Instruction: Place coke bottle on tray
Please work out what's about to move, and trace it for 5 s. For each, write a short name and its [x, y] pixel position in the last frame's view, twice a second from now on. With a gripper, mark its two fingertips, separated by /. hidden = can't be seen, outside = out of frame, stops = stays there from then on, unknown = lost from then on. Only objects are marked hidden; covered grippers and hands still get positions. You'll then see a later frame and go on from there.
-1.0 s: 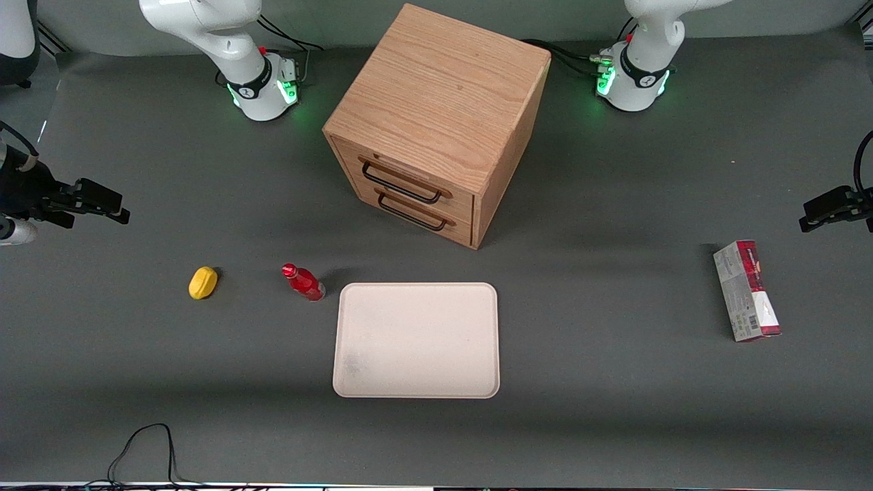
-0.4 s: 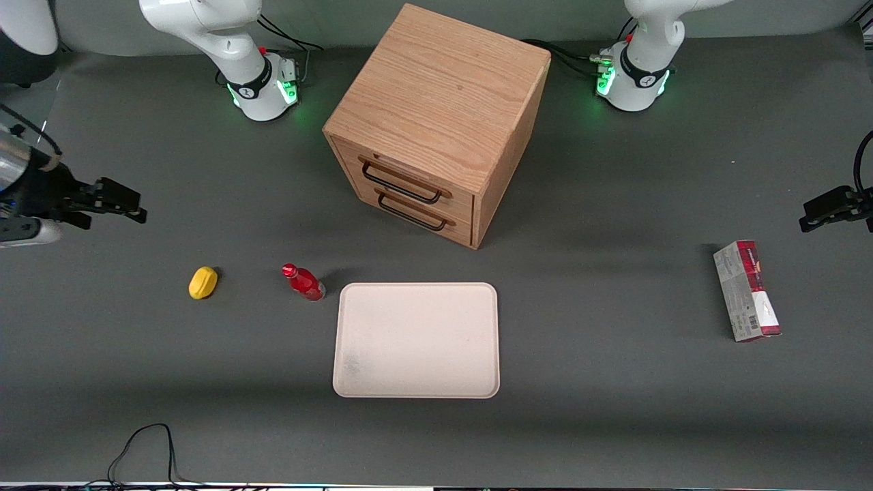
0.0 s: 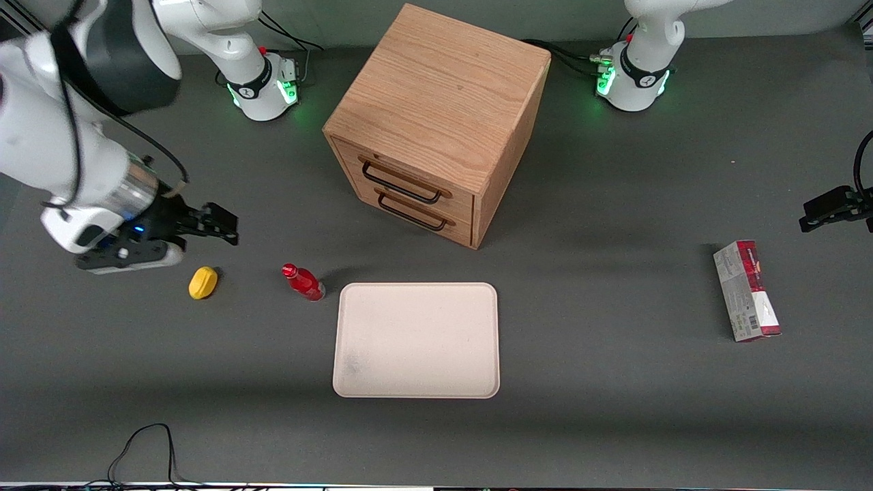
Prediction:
red coke bottle: [304, 282] [304, 282] [304, 282] [304, 282] [287, 284] [283, 301] [305, 332] [326, 363] [339, 364] stops
gripper: [186, 247]/[234, 241] [257, 268]/[299, 262] [271, 273]/[309, 267] [288, 276]/[304, 274] [279, 278]/[293, 276] [212, 273]/[231, 271] [255, 318]/[273, 315] [305, 359]/[321, 357] [330, 362]/[346, 359] [325, 364]/[359, 358] [290, 363]/[336, 356]

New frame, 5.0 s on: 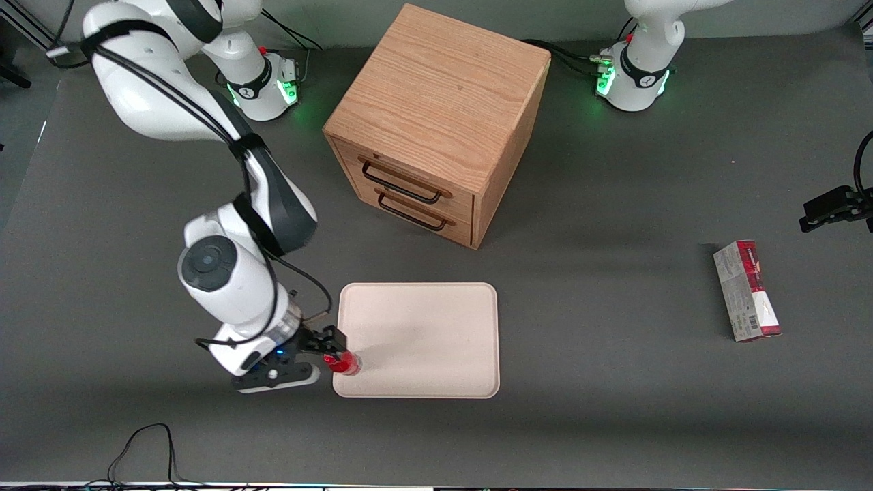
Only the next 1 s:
gripper: [292, 364]/[337, 357] [177, 301]/[227, 299] [101, 229]/[153, 231]

